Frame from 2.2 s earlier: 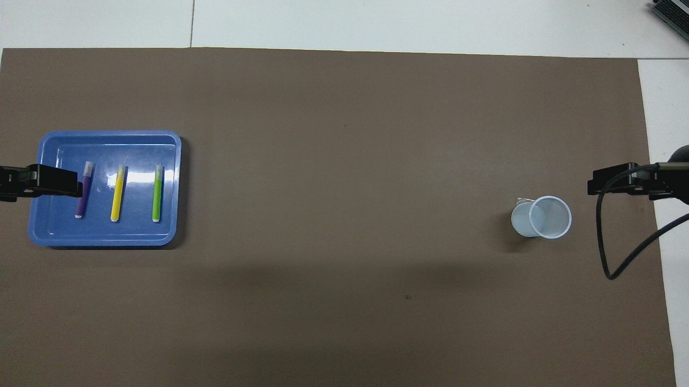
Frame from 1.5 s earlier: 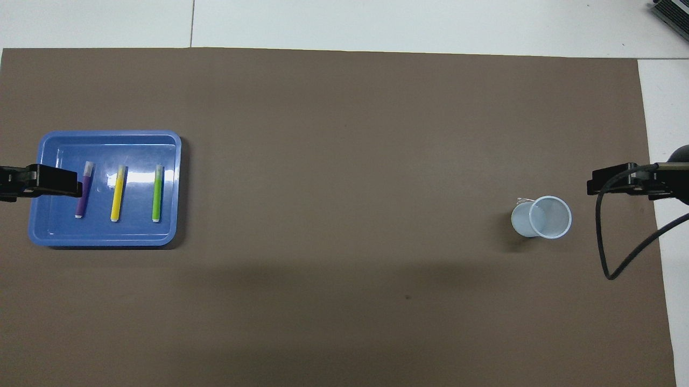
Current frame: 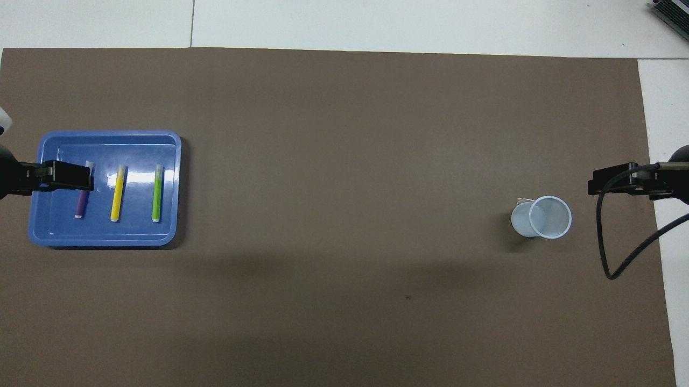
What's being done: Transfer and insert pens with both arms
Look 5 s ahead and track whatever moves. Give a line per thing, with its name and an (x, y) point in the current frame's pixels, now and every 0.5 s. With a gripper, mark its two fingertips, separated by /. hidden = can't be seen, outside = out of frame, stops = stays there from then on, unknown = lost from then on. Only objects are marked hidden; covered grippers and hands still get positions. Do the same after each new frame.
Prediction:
robot's left gripper: (87, 182)/(27, 187) (113, 188)/(61, 192) (138, 181)/(92, 184) (152, 175)/(109, 177) (165, 172)/(126, 173) (164, 171)/(129, 171) (166, 170)/(135, 170) (167, 171)/(145, 171) (161, 170)/(155, 170) (161, 172)/(154, 172) (150, 172)/(143, 172)
robot's right gripper: (652, 193)/(593, 188) (653, 193)/(594, 188) (658, 194)/(598, 189) (642, 210)/(586, 204) (628, 202)/(575, 201) (599, 200)/(549, 207) (559, 191)/(513, 202) (527, 195)/(481, 199) (472, 200)/(433, 178) (401, 216)/(365, 185) (372, 220)/(336, 191)

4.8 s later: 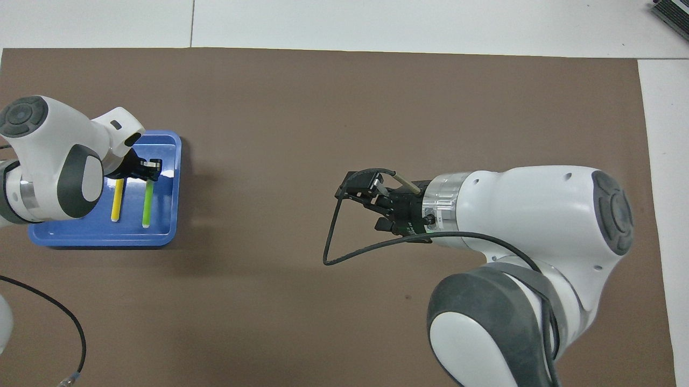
green pen: (149, 197) (145, 189) (165, 183) (191, 175) (214, 184) (234, 196) (236, 199) (239, 202) (242, 203) stops
robot's left gripper: (155, 176)/(148, 176) (142, 163)/(135, 165) (161, 164)/(155, 170) (188, 166)/(186, 174) (201, 178)/(200, 186) (218, 191)/(216, 199) (218, 194)/(217, 202) (222, 198)/(220, 206) stops
robot's right gripper: (376, 223)/(340, 193) (364, 223)/(329, 193) (363, 223)/(328, 193) (344, 229)/(307, 198) (313, 223)/(277, 191) (279, 220)/(241, 191) (279, 219)/(242, 190) (272, 207)/(242, 183) (265, 201)/(243, 183) (256, 209)/(233, 191) (253, 206)/(237, 194)

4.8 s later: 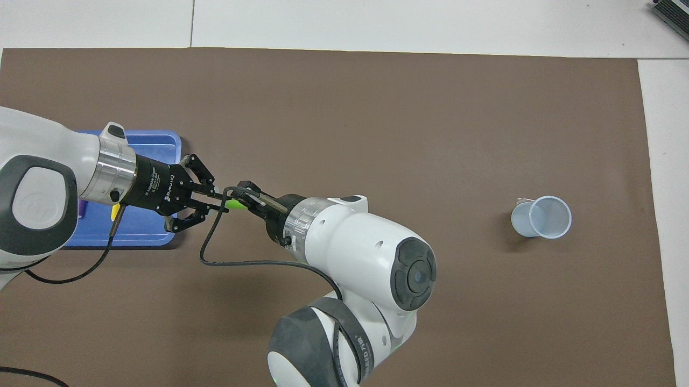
green pen: (245, 205) (245, 205) (247, 205) (269, 206) (362, 213) (468, 218) (527, 218) hidden hidden (537, 216) (538, 215)
robot's left gripper: (227, 199)/(225, 207) (226, 199)/(224, 207) (226, 199)/(224, 207) (226, 181)/(216, 223) (215, 199)/(186, 233) (166, 216)/(126, 221) (129, 196)/(87, 193) (110, 186)/(66, 181) (110, 184)/(65, 179) (108, 180)/(63, 170) (101, 183)/(58, 176)
robot's right gripper: (255, 207)/(235, 192) (250, 203)/(242, 197) (250, 203)/(243, 197) (265, 206)/(257, 202) (356, 213)/(348, 213) (469, 213)/(461, 215) (539, 213)/(532, 218) (563, 188)/(557, 194) (549, 192)/(543, 198) (557, 188)/(537, 206) (543, 195)/(520, 206)

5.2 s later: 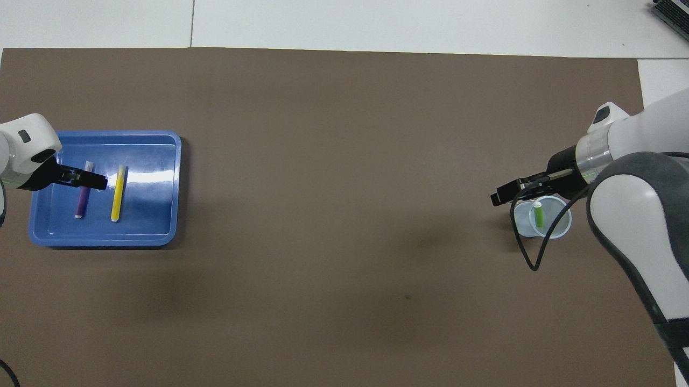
yellow pen: (117, 193) (117, 193) (117, 193) (116, 193) (117, 192) (126, 192) (135, 192) (154, 194) (190, 199) (200, 203) (221, 211)
robot's left gripper: (101, 183)/(60, 176) (118, 180)/(80, 173) (130, 186)/(95, 179) (129, 188)/(106, 184) (121, 184)/(115, 183) (122, 186)/(115, 186) (124, 177)/(116, 179) (159, 183)/(153, 188) (195, 194)/(192, 202) (202, 196)/(201, 205) (227, 207)/(226, 215)
robot's right gripper: (521, 196)/(495, 201) (446, 180)/(419, 165) (370, 182)/(345, 151) (341, 193)/(318, 160) (318, 202)/(296, 168) (314, 210)/(290, 176) (309, 217)/(284, 182) (310, 218)/(284, 191) (310, 222)/(280, 192) (289, 230)/(257, 202) (280, 230)/(248, 203)

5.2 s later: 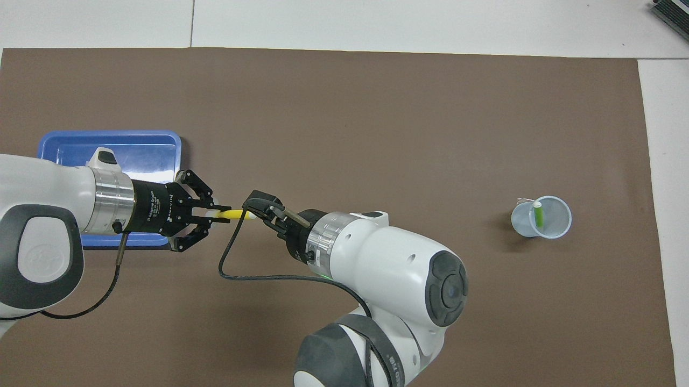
yellow pen: (229, 214) (234, 216) (235, 217) (237, 218) (239, 220) (241, 220) (262, 219) (327, 219) (432, 231) hidden hidden
robot's left gripper: (227, 208)/(226, 217) (229, 211)/(228, 219) (229, 211)/(229, 220) (229, 212)/(229, 220) (230, 214)/(230, 222) (231, 214)/(230, 223) (231, 208)/(229, 230) (214, 201)/(194, 243) (165, 223)/(126, 235) (120, 226)/(78, 221) (78, 219)/(33, 206)
robot's right gripper: (279, 231)/(247, 204) (262, 237)/(230, 213) (256, 230)/(236, 214) (260, 225)/(242, 210) (255, 221)/(244, 212) (253, 218)/(246, 213) (268, 214)/(261, 209) (339, 211)/(331, 210) (429, 223)/(421, 226) (537, 221)/(531, 227) (547, 203)/(542, 210)

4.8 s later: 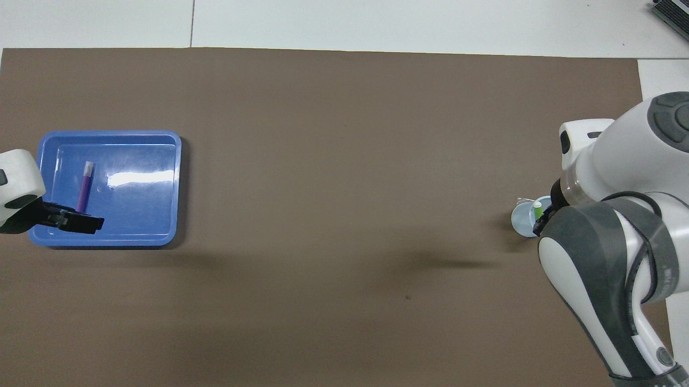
purple pen: (84, 190) (84, 190) (84, 190) (84, 190) (84, 190) (86, 190) (87, 190) (87, 192) (81, 193) (83, 201) (99, 203)
robot's left gripper: (97, 222)/(53, 209) (70, 213)/(26, 199) (79, 204)/(42, 191) (91, 200)/(57, 187) (101, 198)/(68, 186) (103, 198)/(75, 187) (91, 192)/(82, 189) (91, 192)/(82, 189) (86, 195)/(78, 193) (84, 203)/(74, 203) (122, 198)/(114, 204)
robot's right gripper: (548, 216)/(542, 223) (553, 197)/(548, 205) (545, 207)/(541, 214) (539, 215)/(532, 227) (538, 210)/(522, 238) (522, 217)/(499, 236) (507, 223)/(481, 232) (494, 227)/(466, 229) (472, 235)/(446, 227) (453, 236)/(428, 221) (445, 237)/(418, 218)

